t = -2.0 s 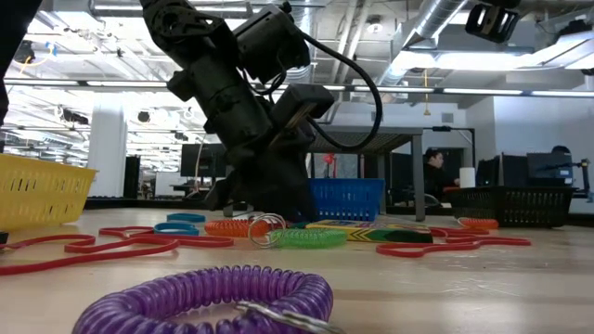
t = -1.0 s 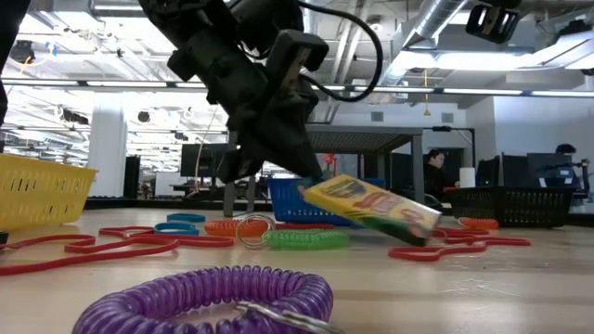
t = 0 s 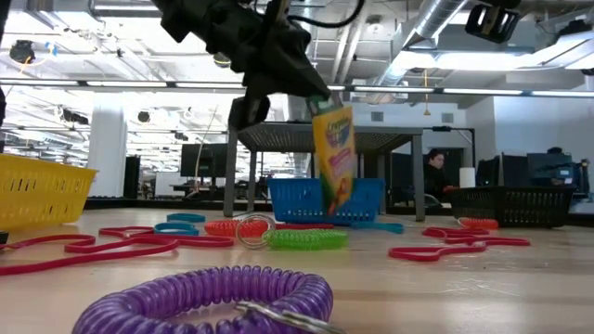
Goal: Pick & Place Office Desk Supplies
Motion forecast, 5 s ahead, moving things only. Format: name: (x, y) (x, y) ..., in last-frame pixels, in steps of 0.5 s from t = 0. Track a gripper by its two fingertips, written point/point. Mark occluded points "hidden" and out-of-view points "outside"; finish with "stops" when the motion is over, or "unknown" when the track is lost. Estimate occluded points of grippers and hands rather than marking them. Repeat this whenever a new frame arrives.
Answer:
yellow crayon box: (334, 157) (363, 120) (360, 116) (346, 128) (332, 142) (327, 155) (332, 165) (342, 167) (342, 172) (338, 177) (335, 182)
robot's left gripper: (326, 95)/(326, 95) (332, 60)/(332, 60) (332, 71)/(332, 71) (328, 86)/(328, 86) (320, 98)/(320, 98) (309, 114)/(309, 114) (316, 140)/(316, 140) (316, 138)/(316, 138) (309, 146)/(309, 146) (307, 148)/(309, 146) (302, 153)/(308, 146)

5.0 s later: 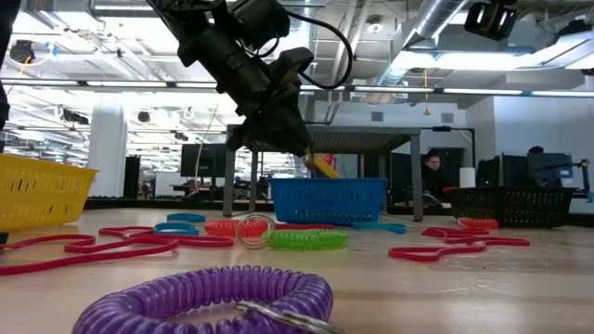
red rubber band: (454, 232) (454, 232) (454, 232) (454, 232) (454, 232) (454, 232) (452, 231) (449, 230) (446, 227) (448, 206) (455, 147)
robot's left gripper: (302, 153)/(308, 146) (296, 158)/(303, 151) (320, 125)/(326, 116) (286, 7)/outside (214, 18)/outside (211, 17)/outside (206, 22)/(201, 4) (207, 25)/(203, 8) stops
robot's right gripper: outside outside outside outside (458, 44)/(453, 56) (463, 153)/(459, 160) (453, 229)/(449, 230) (441, 233)/(439, 232) (444, 233)/(444, 233) (437, 188)/(437, 188) (456, 112)/(456, 112)

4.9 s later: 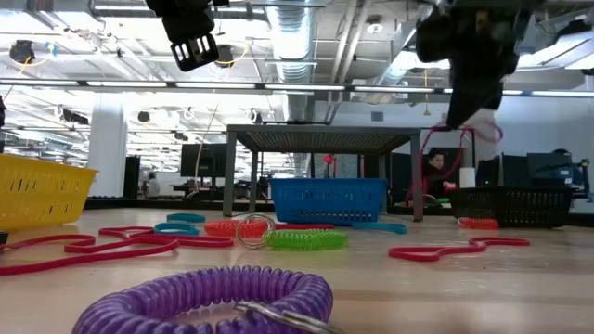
red rubber band: (449, 156) (478, 109) (518, 122) (523, 154) (511, 158) (507, 169) (504, 170) (507, 175) (507, 187) (504, 189) (509, 191)
robot's left gripper: (209, 28)/(204, 11) (211, 31)/(207, 14) outside outside outside outside stops
robot's right gripper: (452, 126)/(452, 126) (478, 89)/(478, 89) (513, 104)/(513, 104) (516, 136)/(516, 136) (503, 138)/(503, 138) (498, 152)/(498, 152) (498, 152)/(499, 153) (494, 159)/(506, 165) (487, 175)/(497, 178) (506, 180)/(511, 181) (515, 182)/(520, 184)

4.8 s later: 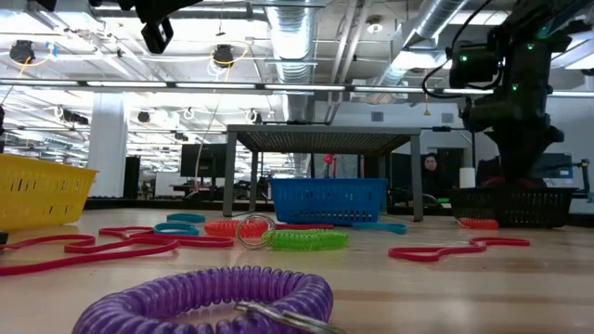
red rubber band: (509, 191) (509, 190) (508, 191) (506, 193) (501, 191) (494, 186) (487, 182) (489, 181) (493, 185) (497, 182) hidden
robot's right gripper: (509, 181)/(515, 183) (503, 179)/(508, 182) (495, 180)/(514, 185) (492, 179)/(509, 185) (498, 180)/(515, 186) (481, 172)/(500, 180) (469, 154)/(486, 166) (477, 155)/(494, 170) (491, 165)/(510, 177) (493, 153)/(508, 166) (495, 152)/(507, 162)

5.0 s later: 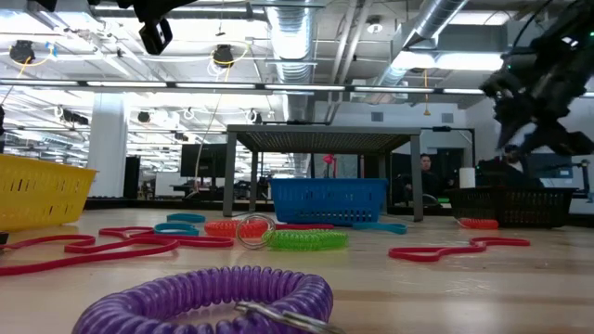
orange coil keychain: (478, 223) (478, 223) (478, 223) (478, 223) (478, 223) (478, 223) (482, 223) (483, 223) (483, 220) (461, 185) hidden
robot's left gripper: outside outside outside (204, 2)/outside (203, 1)/outside (203, 1)/outside (203, 1)/outside (202, 3)/outside (202, 3)/outside (202, 5)/outside (216, 14)/(213, 0)
robot's right gripper: (495, 152)/(507, 162) (482, 111)/(485, 119) (479, 115)/(478, 121) (476, 176)/(472, 177) (476, 209)/(472, 210) (467, 209)/(462, 209) (470, 223)/(466, 222) (475, 229)/(471, 227) (474, 229)/(474, 229) (458, 191)/(458, 191) (385, 39)/(385, 39)

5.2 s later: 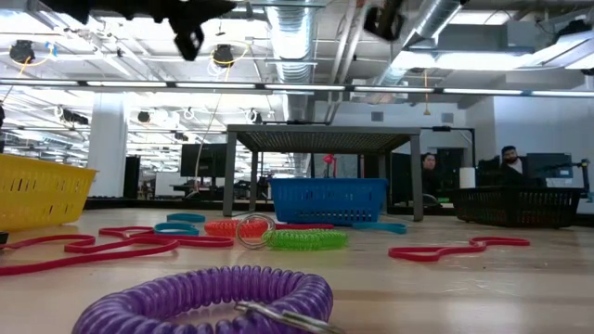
robot's left gripper: (236, 4)/outside outside outside outside outside outside outside outside outside outside outside

